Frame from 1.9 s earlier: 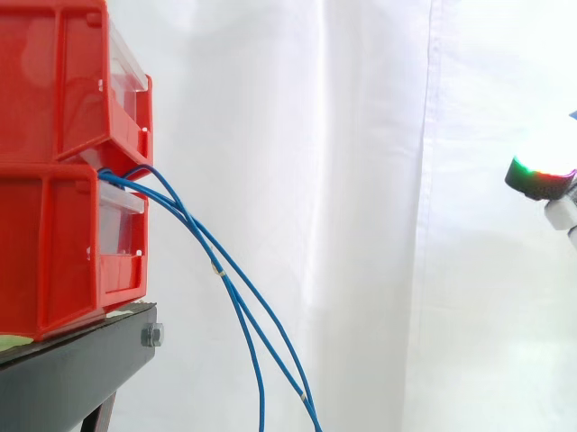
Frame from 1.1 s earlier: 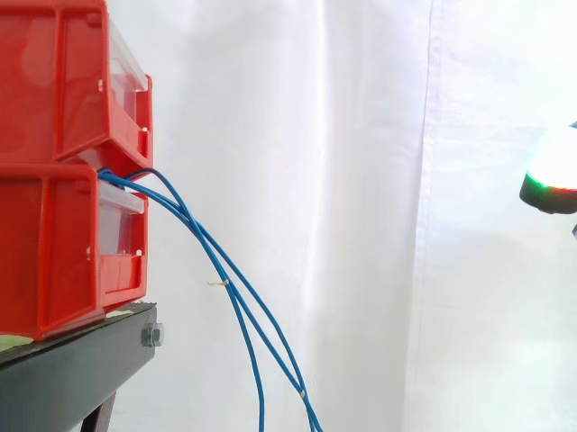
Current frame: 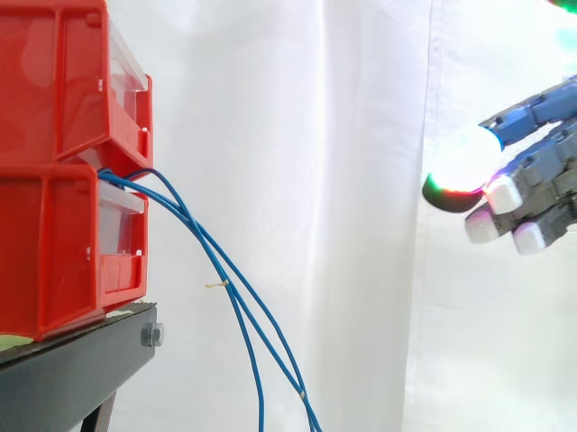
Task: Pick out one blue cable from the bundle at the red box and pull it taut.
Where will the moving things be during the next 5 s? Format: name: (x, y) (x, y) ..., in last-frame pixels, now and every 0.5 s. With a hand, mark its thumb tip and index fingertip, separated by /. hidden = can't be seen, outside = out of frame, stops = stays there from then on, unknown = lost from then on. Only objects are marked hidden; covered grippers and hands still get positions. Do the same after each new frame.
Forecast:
blue cable: (231, 284) (231, 284) (231, 284) (231, 284) (231, 284) (231, 284) (231, 284) (231, 284) (231, 284) (232, 283) (246, 278)
blue cable with tape flag: (219, 269) (219, 269) (219, 269) (219, 269) (219, 269) (219, 269) (219, 269) (219, 269) (219, 269) (220, 268) (231, 264)
blue cable with tape band: (241, 274) (241, 274) (241, 274) (241, 274) (241, 274) (241, 274) (241, 274) (241, 274) (241, 274) (241, 274) (254, 272)
five-fingered robot hand: (544, 23)/(436, 180) (453, 79)/(349, 216) (395, 103)/(290, 226) (359, 171)/(262, 283) (334, 217)/(238, 325) (303, 237)/(200, 349) (272, 219)/(150, 348) (273, 224)/(159, 345) (268, 230)/(169, 337) (266, 239)/(171, 332) (260, 249)/(180, 316)

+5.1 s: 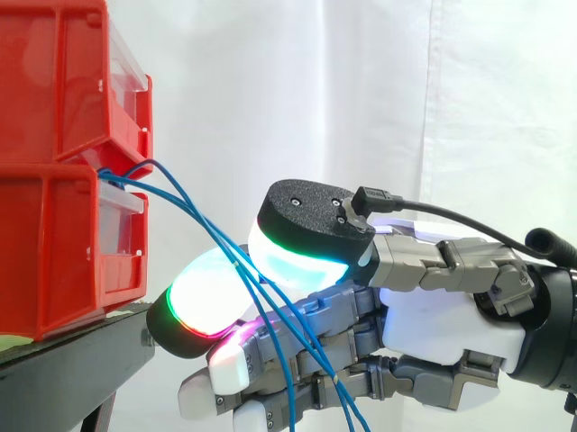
blue cable: (251, 276) (263, 273) (270, 268) (277, 264) (268, 266) (265, 267) (276, 257) (269, 260) (265, 262) (266, 263) (279, 256)
blue cable with tape flag: (235, 263) (246, 258) (254, 255) (263, 251) (255, 255) (252, 254) (261, 249) (258, 250) (255, 251) (247, 260) (259, 255)
blue cable with tape band: (258, 271) (271, 268) (278, 265) (284, 262) (276, 267) (279, 271) (287, 258) (278, 264) (274, 267) (275, 270) (290, 264)
five-fingered robot hand: (259, 252)/(183, 311) (263, 237)/(195, 304) (266, 238)/(207, 299) (268, 240)/(218, 294) (256, 244)/(215, 293) (244, 238)/(208, 287) (251, 239)/(216, 274) (253, 217)/(218, 285) (251, 218)/(220, 291) (253, 247)/(221, 293) (272, 256)/(230, 281)

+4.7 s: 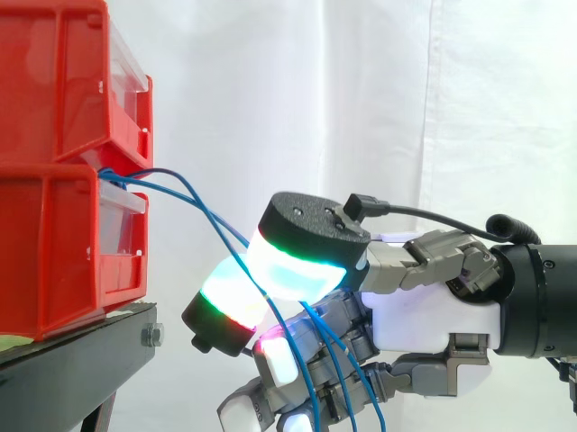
blue cable: (267, 264) (286, 251) (303, 241) (305, 239) (305, 238) (303, 240) (299, 244) (297, 243) (304, 234) stops
blue cable with tape flag: (242, 265) (271, 249) (295, 236) (295, 233) (293, 234) (294, 235) (289, 235) (282, 238) (275, 246) (279, 243) (284, 239)
blue cable with tape band: (275, 272) (301, 259) (321, 249) (320, 245) (319, 245) (317, 247) (312, 250) (308, 251) (320, 242) (323, 237) (318, 238)
five-fingered robot hand: (256, 262)/(221, 293) (282, 251)/(236, 274) (301, 236)/(249, 258) (294, 210)/(253, 256) (295, 236)/(253, 257) (300, 241)/(254, 260) (288, 210)/(251, 267) (277, 211)/(249, 268) (291, 241)/(251, 253) (294, 235)/(252, 242) (286, 214)/(248, 244)

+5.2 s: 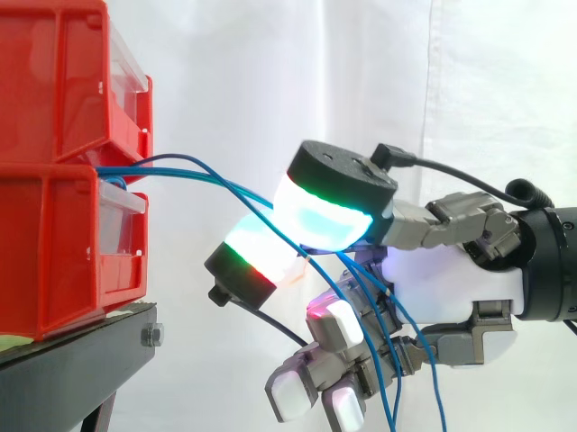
blue cable: (305, 230) (305, 229) (303, 232) (298, 242) (298, 241) (305, 233) (307, 230) (304, 234) (302, 236) (303, 235) (315, 218)
blue cable with tape flag: (285, 239) (287, 237) (286, 235) (284, 238) (279, 241) (276, 247) (275, 246) (279, 240) (288, 234) (295, 230) (299, 232)
blue cable with tape band: (317, 238) (319, 238) (316, 240) (310, 253) (307, 259) (302, 267) (301, 268) (305, 262) (311, 256) (318, 252) (328, 253)
five-fingered robot hand: (282, 210)/(245, 245) (273, 181)/(244, 246) (266, 181)/(243, 248) (269, 207)/(243, 260) (273, 215)/(244, 262) (284, 230)/(249, 252) (292, 234)/(249, 248) (287, 221)/(245, 250) (278, 203)/(243, 250) (274, 192)/(244, 248) (292, 205)/(258, 235)

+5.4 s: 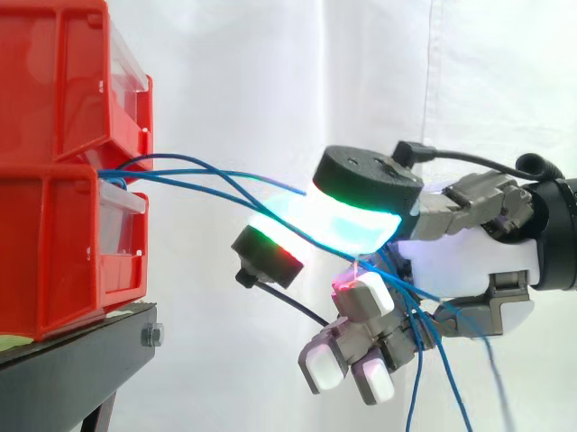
blue cable: (325, 203) (326, 201) (325, 197) (325, 197) (325, 204) (323, 208) (323, 213) (324, 216) (325, 219) stops
blue cable with tape flag: (302, 234) (306, 232) (315, 222) (318, 217) (315, 218) (318, 212) (320, 206) (320, 207) (319, 210) (318, 214) (306, 224)
blue cable with tape band: (337, 254) (345, 255) (345, 241) (344, 236) (340, 239) (338, 239) (333, 237) (330, 238) (330, 239) stops
five-fingered robot hand: (308, 216)/(270, 224) (313, 215)/(272, 221) (308, 194)/(270, 215) (307, 185)/(270, 215) (311, 190)/(270, 223) (299, 171)/(264, 227) (291, 170)/(261, 228) (291, 176)/(261, 231) (295, 177)/(261, 236) (298, 180)/(262, 241) (299, 200)/(264, 242)

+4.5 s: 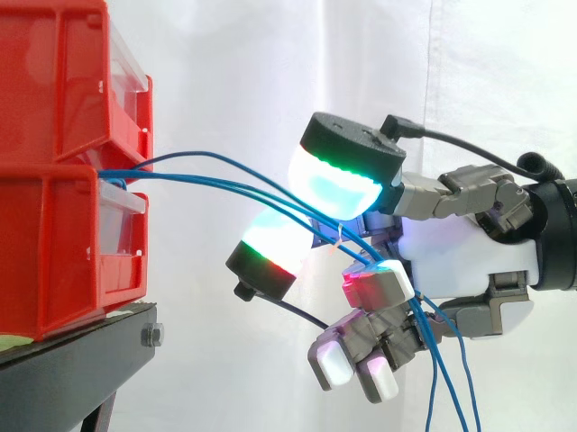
blue cable: (326, 221) (326, 223) (325, 217) (333, 204) (331, 206) (321, 217) (319, 220) (317, 222) (330, 222) (343, 222) (353, 217)
blue cable with tape flag: (318, 213) (307, 223) (297, 223) (174, 264) (163, 279) (141, 281) stops
blue cable with tape band: (329, 240) (326, 241) (320, 238) (246, 260) (245, 266) (243, 266) (241, 266) (238, 266) (236, 267) (234, 267) (231, 268)
five-fingered robot hand: (298, 178)/(261, 241) (299, 199)/(264, 242) (301, 207)/(266, 235) (315, 242)/(275, 221) (314, 233)/(275, 225) (304, 184)/(267, 236) (298, 186)/(264, 237) (292, 188)/(261, 238) (321, 198)/(290, 246) (349, 207)/(318, 254) (370, 208)/(339, 255)

